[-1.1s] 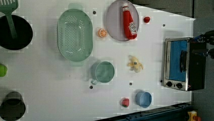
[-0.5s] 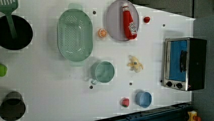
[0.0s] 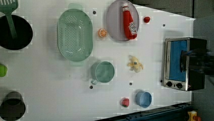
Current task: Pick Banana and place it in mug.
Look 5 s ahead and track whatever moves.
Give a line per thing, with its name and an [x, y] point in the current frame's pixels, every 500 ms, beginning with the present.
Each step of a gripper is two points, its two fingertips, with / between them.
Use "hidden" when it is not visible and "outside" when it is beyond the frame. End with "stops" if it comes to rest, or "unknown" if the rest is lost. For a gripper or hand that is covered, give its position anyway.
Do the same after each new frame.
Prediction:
yellow plush peeled banana: [135, 64] [135, 64] [136, 65] [136, 66] [138, 66] [143, 64] [165, 69] [190, 69] [174, 74] [138, 78] [119, 78]
black robot gripper: [183, 55]/[188, 67] [152, 61]/[158, 67] [139, 64]/[141, 65] [132, 64]/[135, 65] [134, 64]/[136, 65] [139, 61]/[142, 62] [161, 66]/[164, 67] [186, 65]/[189, 65] [168, 69]/[172, 70] [133, 74]/[137, 73] [115, 74]/[118, 73]

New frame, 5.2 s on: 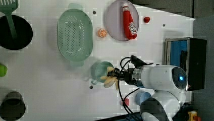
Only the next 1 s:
yellow plush peeled banana: [111, 78] [104, 75] [102, 71]
black robot gripper: [108, 74]/[111, 74] [104, 73]/[107, 72] [110, 69]/[116, 67]

